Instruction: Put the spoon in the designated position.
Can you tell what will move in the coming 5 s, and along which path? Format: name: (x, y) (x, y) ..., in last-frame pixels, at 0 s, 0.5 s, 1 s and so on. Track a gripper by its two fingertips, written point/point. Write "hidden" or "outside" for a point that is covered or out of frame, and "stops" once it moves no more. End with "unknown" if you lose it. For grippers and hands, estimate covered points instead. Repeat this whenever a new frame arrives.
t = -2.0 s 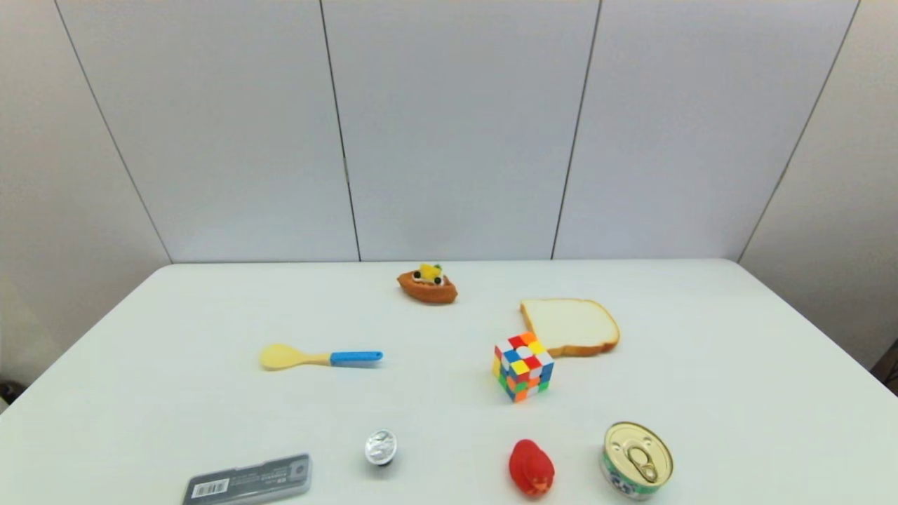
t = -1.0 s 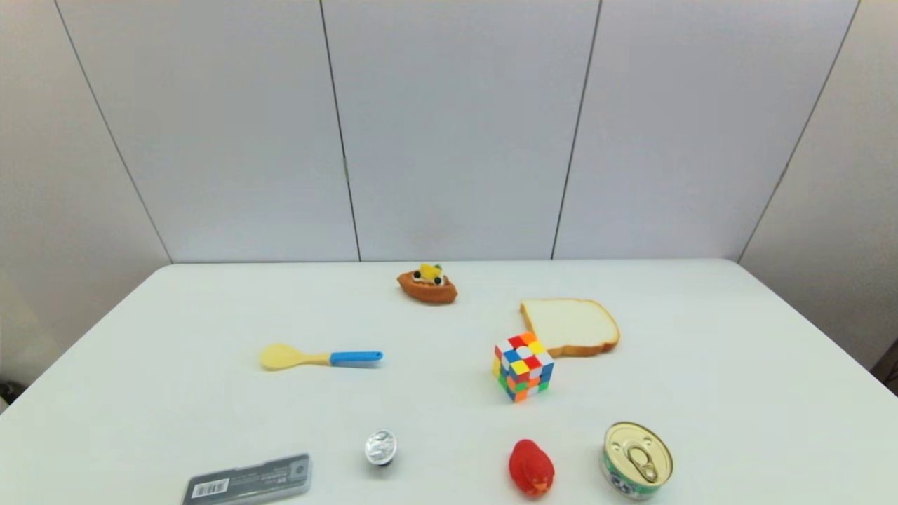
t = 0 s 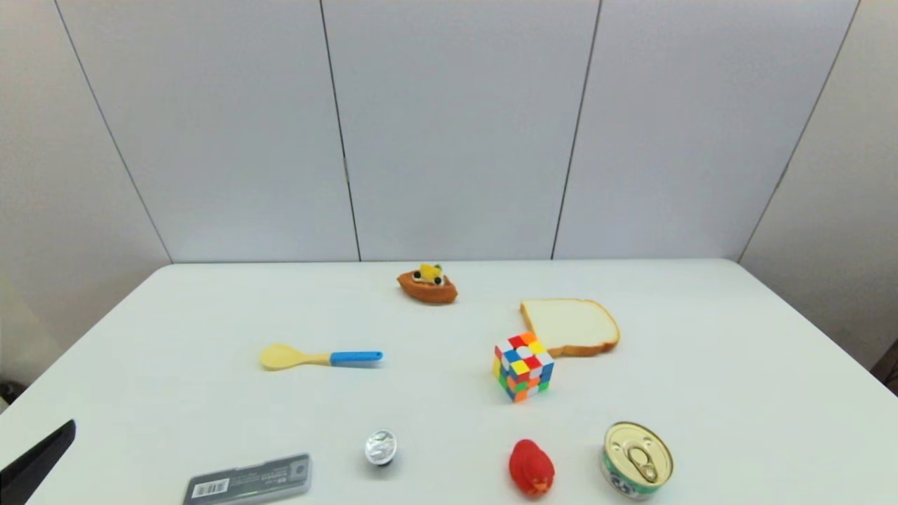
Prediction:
robot's left gripper: outside/(78, 427) (165, 248)/(213, 315) (268, 292)/(266, 355) (298, 331)/(283, 389) (322, 330)/(323, 378) (320, 324)/(327, 369) (330, 335)/(338, 382) (328, 341)/(336, 390) (336, 341)/(343, 390) (336, 340)/(344, 390) (332, 357)/(336, 383)

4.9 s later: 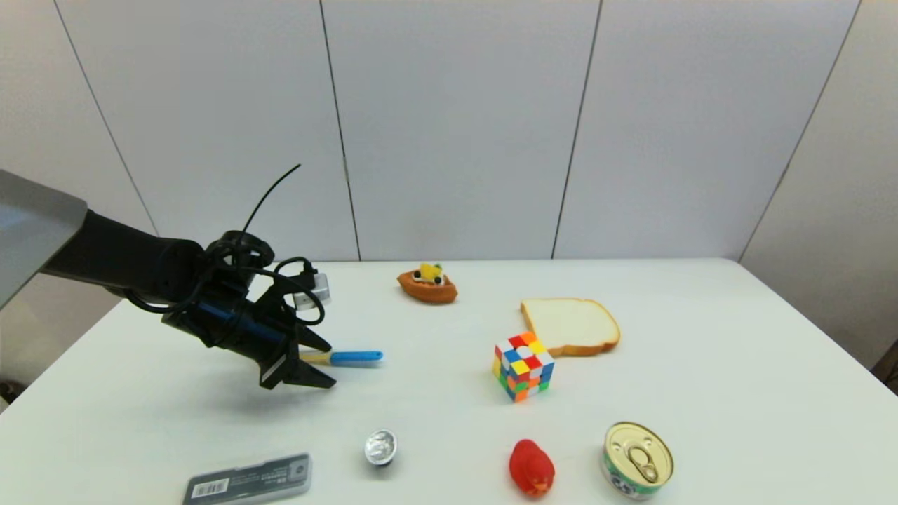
yellow spoon with blue handle: (320, 358) (327, 357) (333, 328) (382, 268) (459, 258) (496, 255) (511, 244) (511, 234) (521, 248) (522, 256) (531, 268)
robot's left gripper: (332, 353)/(337, 386) (335, 366)/(335, 368) (342, 336)/(342, 338) (394, 274)/(395, 276) (470, 262)/(471, 264) (509, 258)/(510, 260) (522, 245)/(523, 246) (523, 234)/(524, 235) (532, 248)/(533, 249) (533, 256)/(534, 257) (540, 270)/(541, 271)

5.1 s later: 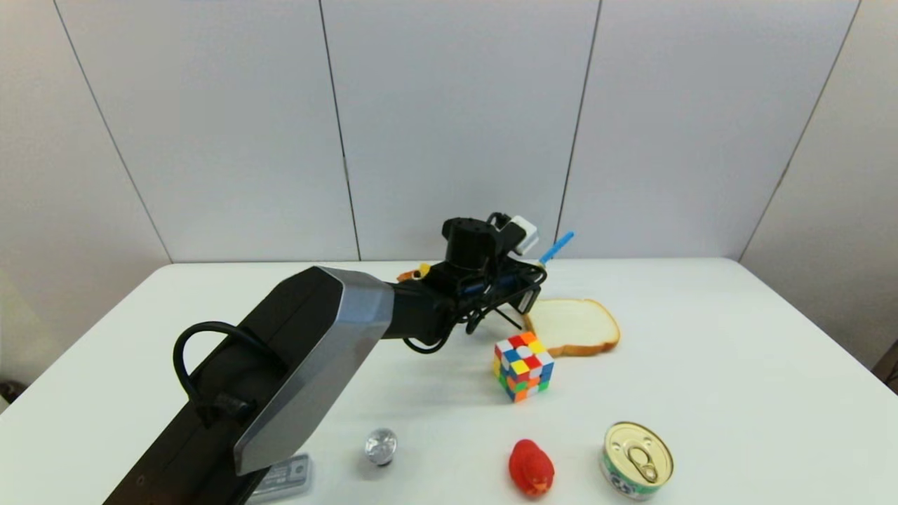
robot's left gripper: (540, 271)/(542, 273) (540, 274)/(541, 276) (531, 272)/(532, 273) (522, 269)/(534, 278) (513, 262)/(542, 285) (511, 253)/(548, 281) (506, 227)/(547, 257) (433, 154)/(482, 186) (262, 175)/(321, 212) (118, 330)/(197, 372) (5, 421)/(115, 449)

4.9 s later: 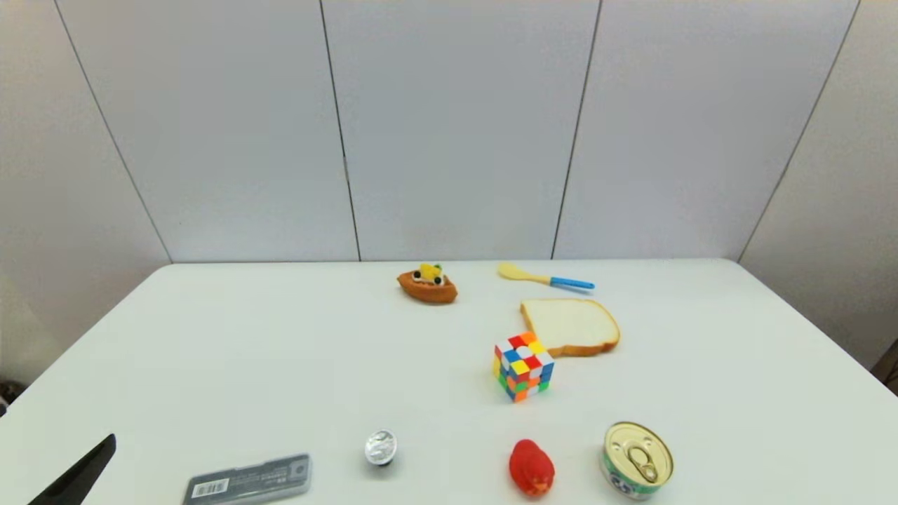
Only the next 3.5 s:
robot's left gripper: (12, 408)/(121, 436) outside outside outside stops

